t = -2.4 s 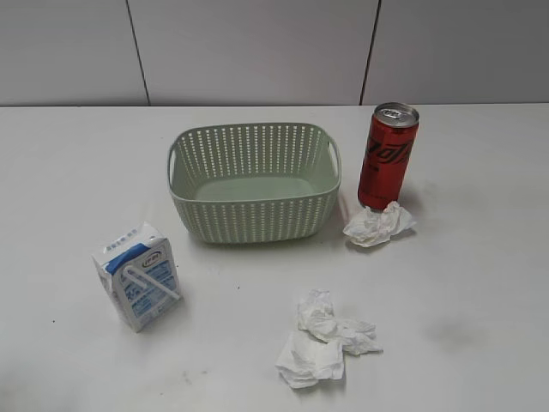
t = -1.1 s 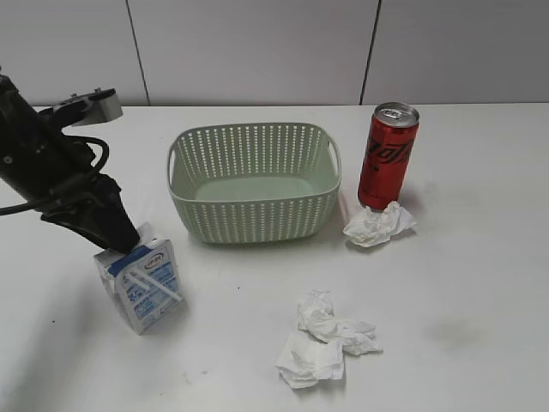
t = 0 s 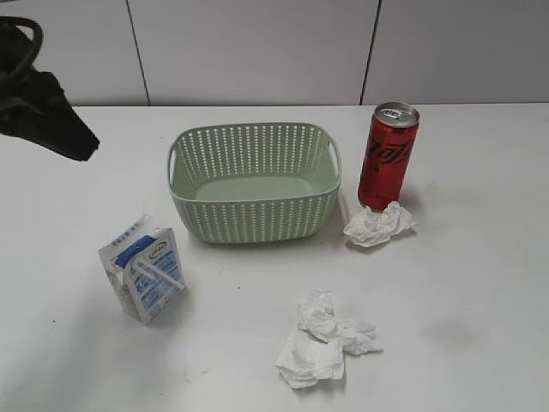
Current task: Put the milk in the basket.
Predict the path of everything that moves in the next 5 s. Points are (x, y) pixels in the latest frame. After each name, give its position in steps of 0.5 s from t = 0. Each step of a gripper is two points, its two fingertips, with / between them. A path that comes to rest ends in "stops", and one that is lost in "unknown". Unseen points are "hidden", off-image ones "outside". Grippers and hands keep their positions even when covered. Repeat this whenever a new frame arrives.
robot's left gripper: (88, 154)/(88, 154) outside/(5, 172) outside outside outside outside outside outside (30, 168)/(71, 187) (108, 225)/(140, 255) (121, 264)/(142, 288)

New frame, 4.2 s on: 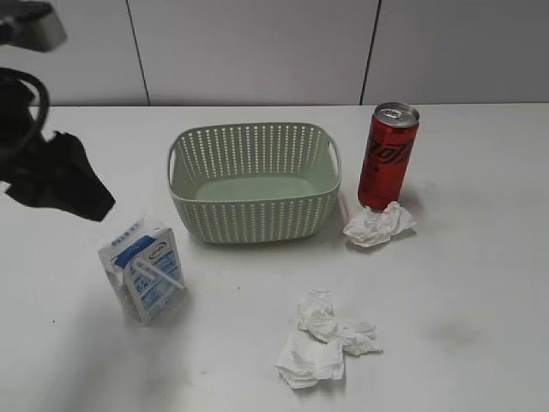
blue and white milk carton: (143, 270) (142, 268) (140, 265) (144, 113) (206, 91) (245, 142) (246, 179) stops
robot's left gripper: (68, 190)/(105, 218) (114, 251)/(145, 280) (120, 260)/(134, 276) (97, 114)/(112, 136) (195, 53)/(209, 72) (238, 164)/(248, 180) (225, 139)/(249, 171) (69, 21)/(112, 40) outside outside outside

